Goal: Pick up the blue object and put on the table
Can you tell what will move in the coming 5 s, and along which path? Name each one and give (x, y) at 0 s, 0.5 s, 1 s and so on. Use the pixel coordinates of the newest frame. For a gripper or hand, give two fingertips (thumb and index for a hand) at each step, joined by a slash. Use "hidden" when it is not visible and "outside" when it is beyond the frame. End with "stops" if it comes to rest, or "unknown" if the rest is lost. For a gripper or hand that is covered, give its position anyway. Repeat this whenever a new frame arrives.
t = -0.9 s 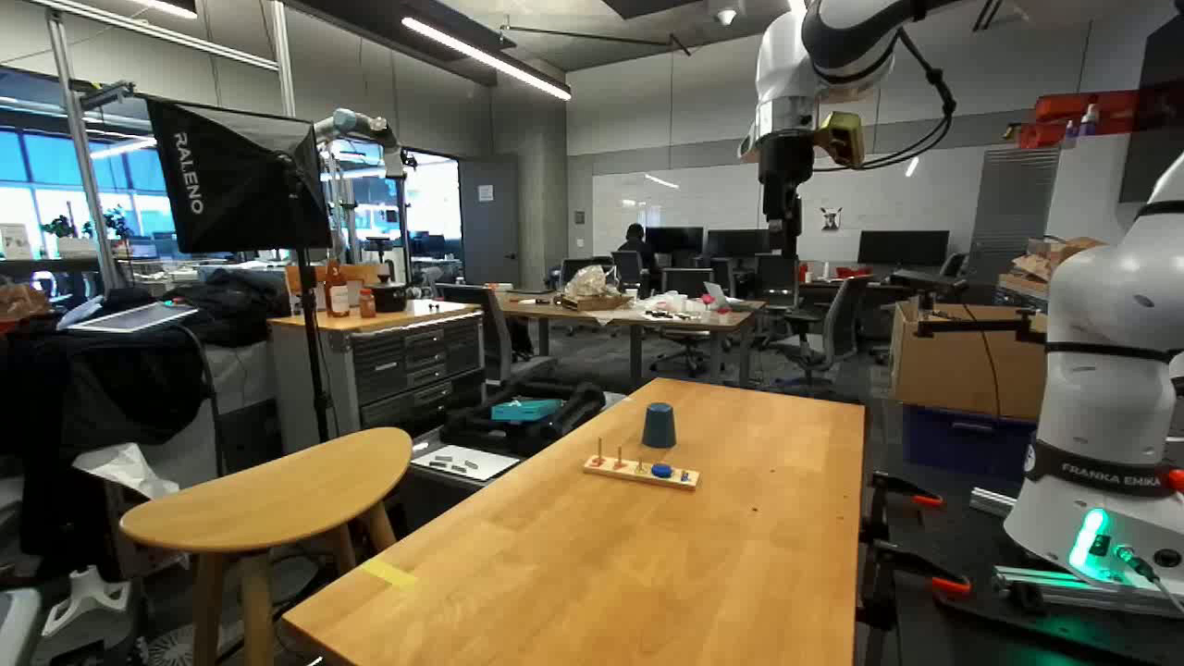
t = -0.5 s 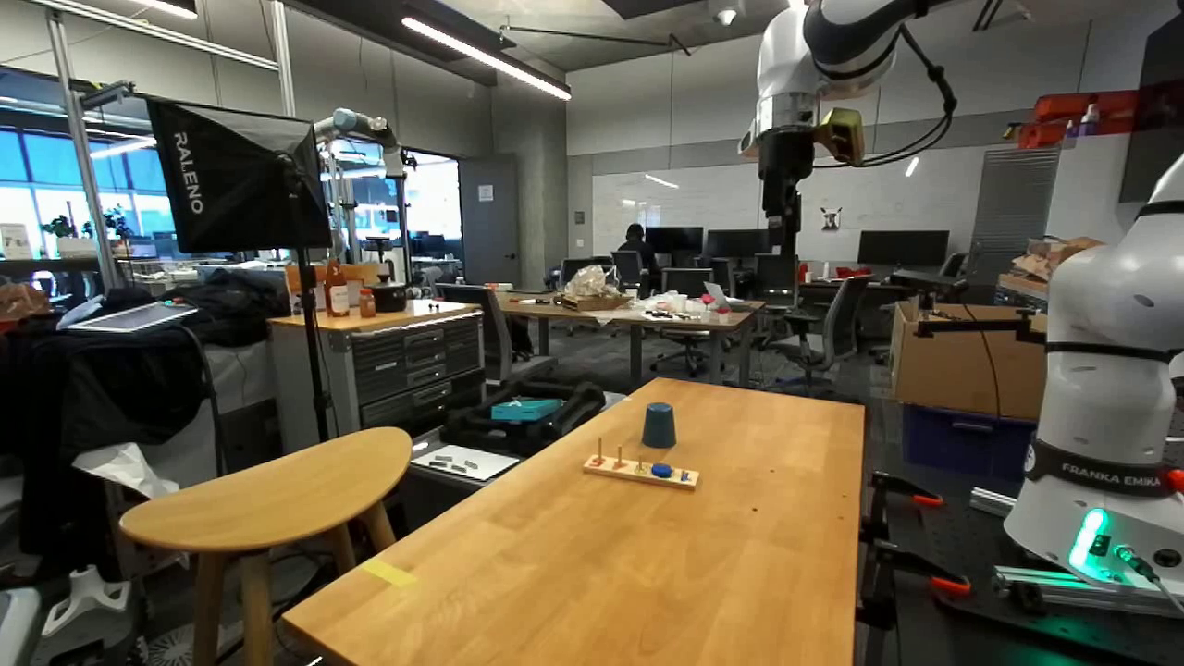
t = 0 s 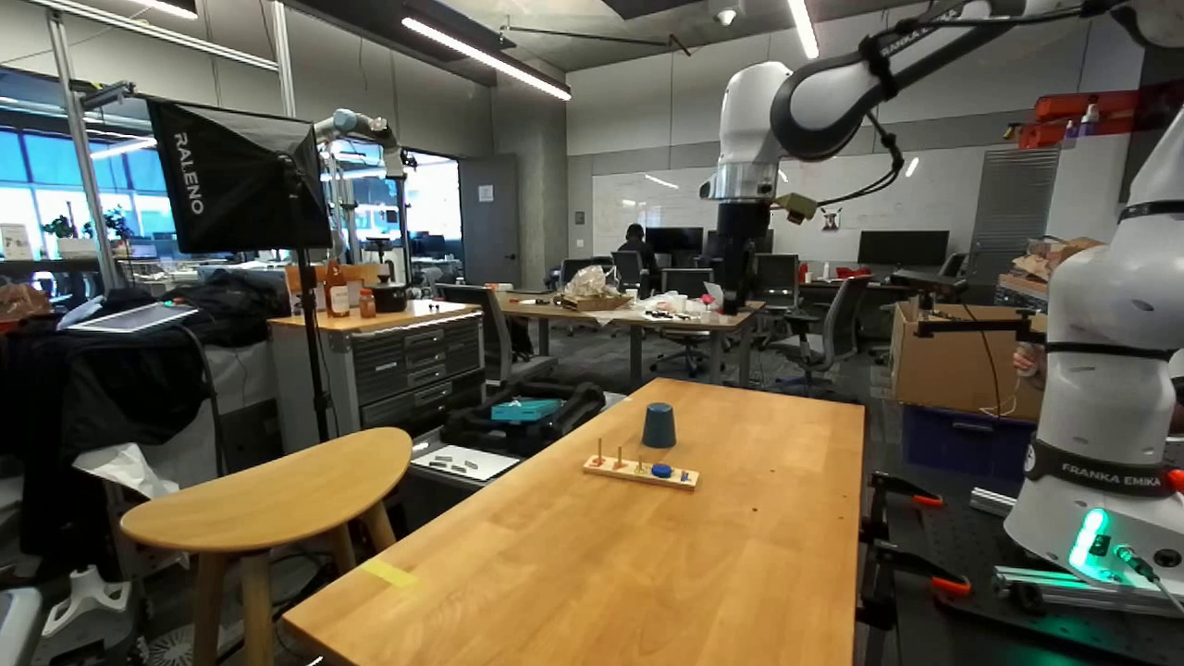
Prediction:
operator's hand: (1027, 353)/(1014, 359) (1005, 368)/(990, 377) (985, 390)/(970, 400) (973, 400)/(957, 409) (968, 401)/(952, 410) (966, 404)/(949, 413) (967, 405)/(950, 415) (972, 405)/(953, 414) (980, 406)/(961, 415) (988, 404)/(971, 414) (992, 403)/(975, 413)
gripper: (740, 305)/(732, 313) (688, 363)/(673, 376) (682, 404)/(664, 419) (684, 435)/(665, 452) (669, 446)/(649, 464) (667, 451)/(647, 470) (669, 461)/(651, 478) (662, 466)/(653, 474) (661, 463)/(657, 466) (671, 457)/(655, 472) (679, 458)/(658, 479)

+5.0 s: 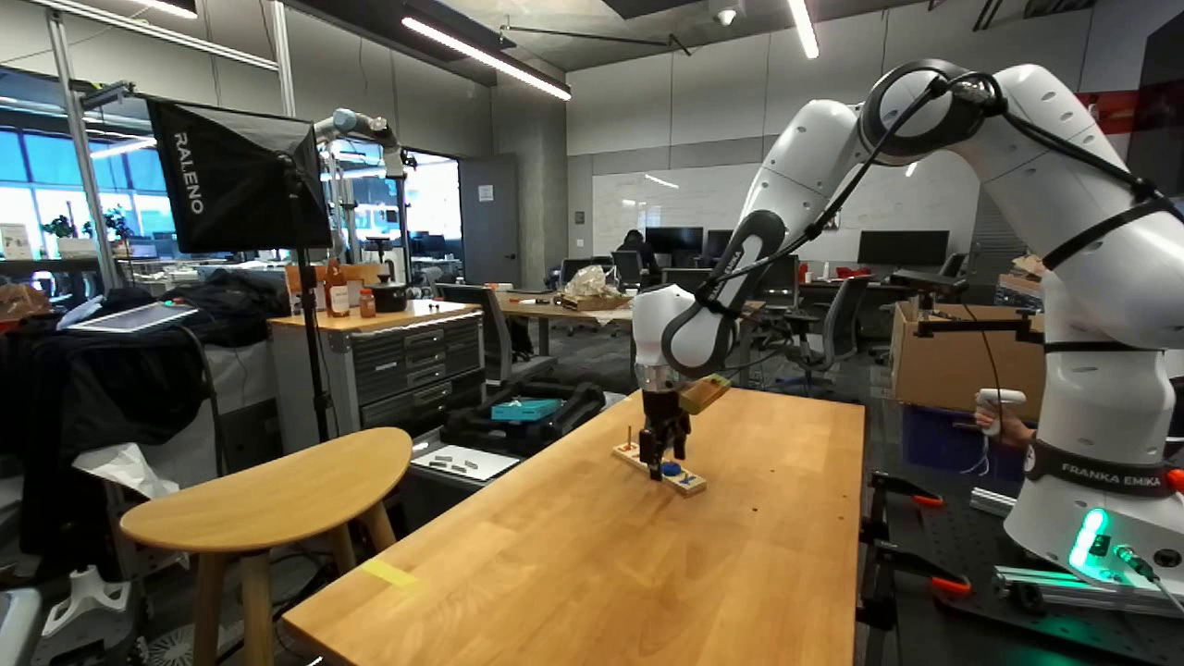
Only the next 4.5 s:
blue ring: (670, 468) (670, 468) (668, 469) (668, 470) (668, 468) (664, 454) (676, 438) (686, 442) (693, 452) (701, 462)
operator's hand: (992, 403)/(975, 413) (990, 399)/(972, 408) (988, 402)/(970, 413) (990, 404)/(972, 414) (994, 393)/(976, 403) (1013, 387)/(996, 398) (1018, 414)/(1001, 424) outside outside outside
gripper: (679, 458)/(658, 479) (677, 458)/(657, 479) (674, 461)/(657, 477) (676, 459)/(658, 476) (674, 464)/(664, 474) (668, 453)/(657, 462) (676, 431)/(665, 438) (704, 437)/(691, 447) (687, 399)/(665, 415) (697, 321)/(680, 333)

